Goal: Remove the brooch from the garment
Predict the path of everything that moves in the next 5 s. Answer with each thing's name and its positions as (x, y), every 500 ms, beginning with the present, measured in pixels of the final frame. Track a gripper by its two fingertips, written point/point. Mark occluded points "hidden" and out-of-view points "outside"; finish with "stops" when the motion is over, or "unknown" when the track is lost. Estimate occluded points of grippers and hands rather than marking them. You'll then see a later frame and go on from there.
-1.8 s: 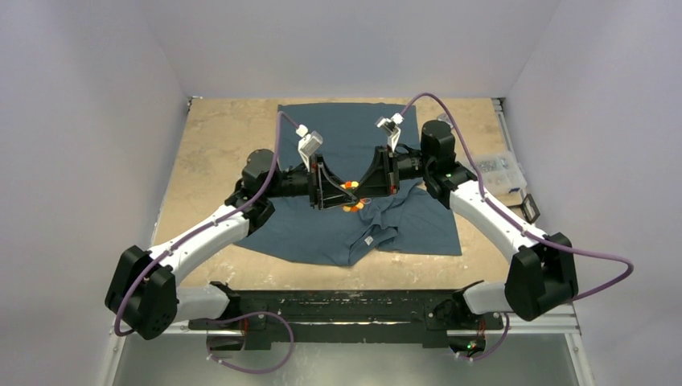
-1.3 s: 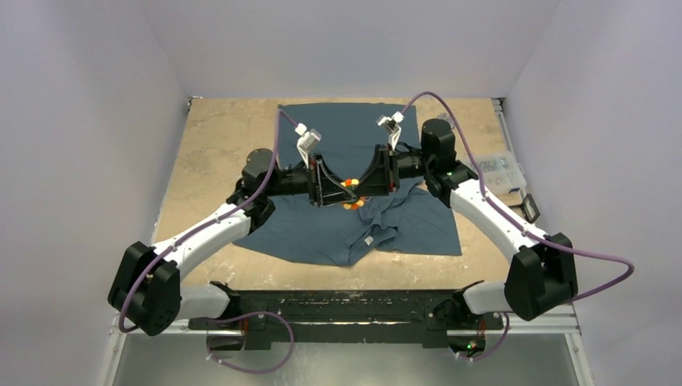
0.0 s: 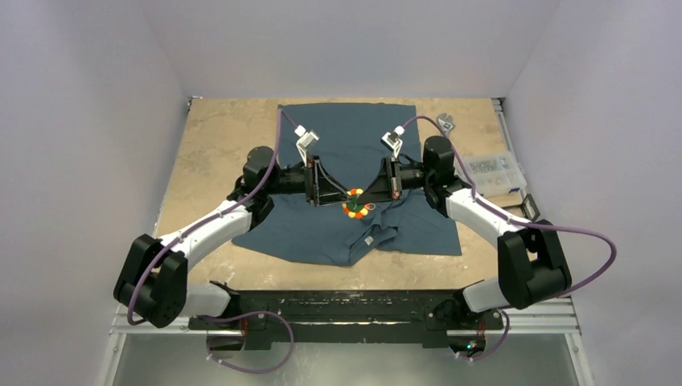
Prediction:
orange and yellow flower brooch: (356, 204) (356, 203) (357, 202) (355, 198) (352, 190) stops
robot's left gripper: (350, 194)/(351, 197) (353, 194)/(354, 195) (354, 195)/(355, 195) (352, 191)/(352, 191) (349, 183)/(349, 183) (347, 181)/(347, 181) (347, 179)/(347, 179) (348, 178)/(348, 178) (348, 177)/(348, 177) (337, 177)/(339, 175) (341, 186)/(343, 188)
robot's right gripper: (358, 201)/(358, 201) (358, 200)/(358, 200) (358, 199)/(358, 199) (358, 198)/(357, 197) (357, 190)/(357, 191) (355, 183)/(355, 185) (354, 183)/(355, 185) (353, 184)/(353, 185) stops

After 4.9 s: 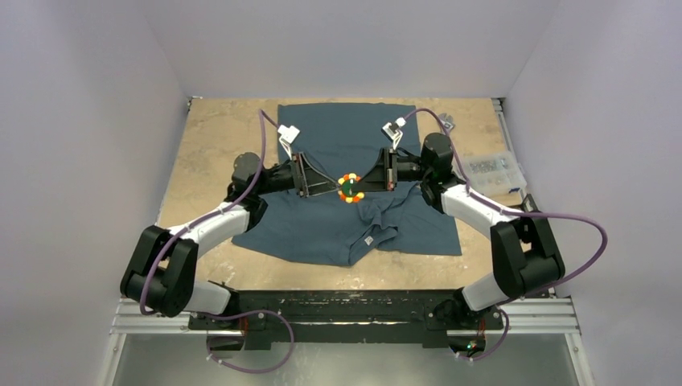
robot's left gripper: (340, 184)/(341, 186) (349, 186)/(350, 188) stops

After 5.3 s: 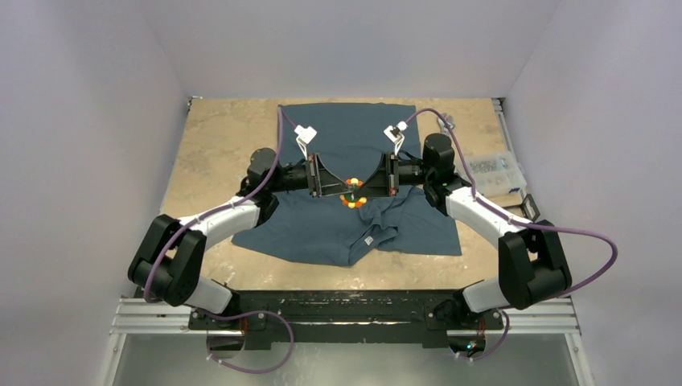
orange and yellow flower brooch: (354, 193) (354, 194) (354, 195) (353, 195) (351, 192) (351, 190) (351, 190) (348, 187) (342, 182) (343, 188) (349, 200)
robot's left gripper: (353, 189)/(353, 189) (354, 190)/(354, 191) (355, 191)/(355, 192) (357, 193)/(357, 195) (352, 188)/(353, 193) (340, 182)/(341, 187) (347, 190)/(347, 191) (346, 185)/(346, 186) (336, 175)/(336, 177) (338, 191)/(338, 192) (348, 205)/(348, 206)
robot's right gripper: (354, 193)/(354, 193) (355, 195)/(355, 195) (355, 195)/(355, 195) (353, 195)/(353, 195) (353, 194)/(353, 194) (352, 189)/(352, 189) (351, 192)/(351, 192) (354, 193)/(354, 184) (373, 173)/(380, 168) (375, 175)/(384, 173) (362, 189)/(369, 183)

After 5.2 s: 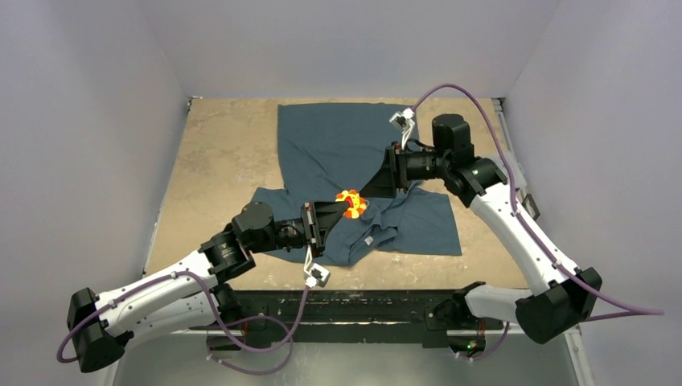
orange and yellow flower brooch: (352, 204) (354, 205) (356, 207) (356, 206) (356, 204) (355, 201) (401, 191) (461, 201) (489, 211) (499, 213) (508, 215)
robot's left gripper: (349, 206)/(348, 207) (353, 209)/(353, 210) (354, 209)/(354, 210) (353, 208)/(353, 208) (352, 207)/(352, 208) (351, 202)/(348, 210) (333, 196)/(330, 216) (319, 204)/(318, 228) (318, 198)/(319, 225) stops
robot's right gripper: (360, 191)/(365, 186) (360, 198)/(363, 194) (362, 197)/(362, 197) (360, 202)/(364, 198) (362, 201)/(362, 201) (362, 198)/(362, 198) (405, 180)/(405, 180) (467, 197)/(467, 197) (495, 213)/(495, 213) (505, 215)/(505, 215) (510, 210)/(510, 210)

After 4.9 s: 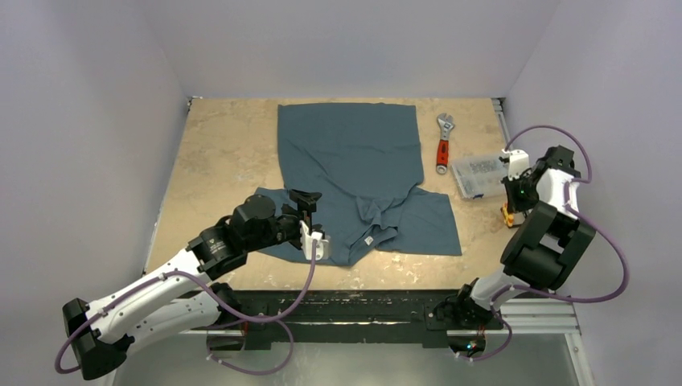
robot's left gripper: (321, 196)/(322, 223) (322, 195)/(323, 222) (322, 195)/(323, 222) (323, 195)/(324, 222) (324, 196)/(325, 223) (325, 195)/(326, 222) (327, 195)/(327, 223) (323, 193)/(325, 222) (293, 163)/(307, 195) (257, 183)/(277, 204) (252, 180)/(267, 205)
robot's right gripper: (509, 211)/(509, 211) (512, 210)/(512, 210) (515, 208)/(519, 206) (514, 207)/(523, 205) (508, 208)/(513, 207) (498, 214)/(499, 214) (500, 213)/(502, 212) (495, 213)/(503, 211) (460, 176)/(483, 165) (423, 192)/(442, 177) (417, 220)/(433, 206)

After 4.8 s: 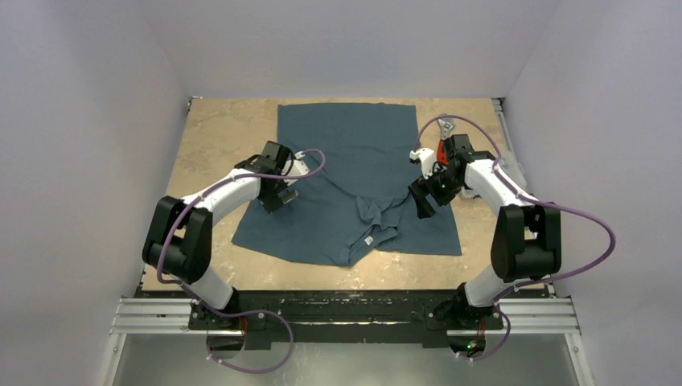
blue T-shirt: (347, 189) (347, 190) (345, 195) (344, 201) (344, 204) (345, 206) (345, 208) (345, 209) (345, 209) (345, 206) (344, 200)
robot's left gripper: (251, 180)/(267, 205) (247, 188)/(259, 215) (235, 200)/(245, 227) (231, 206)/(240, 234) (252, 202)/(260, 232) (310, 232)/(309, 263) (307, 251)/(301, 282) (290, 190)/(301, 217) (256, 138)/(274, 160) (258, 131)/(273, 154) (258, 119)/(272, 141)
robot's right gripper: (419, 216)/(436, 201) (421, 226)/(437, 210) (430, 235)/(443, 216) (438, 250)/(451, 229) (435, 247)/(448, 228) (410, 207)/(425, 195) (409, 206)/(425, 195) (402, 186)/(417, 175) (394, 157)/(411, 149) (394, 151)/(411, 142) (393, 145)/(410, 136)

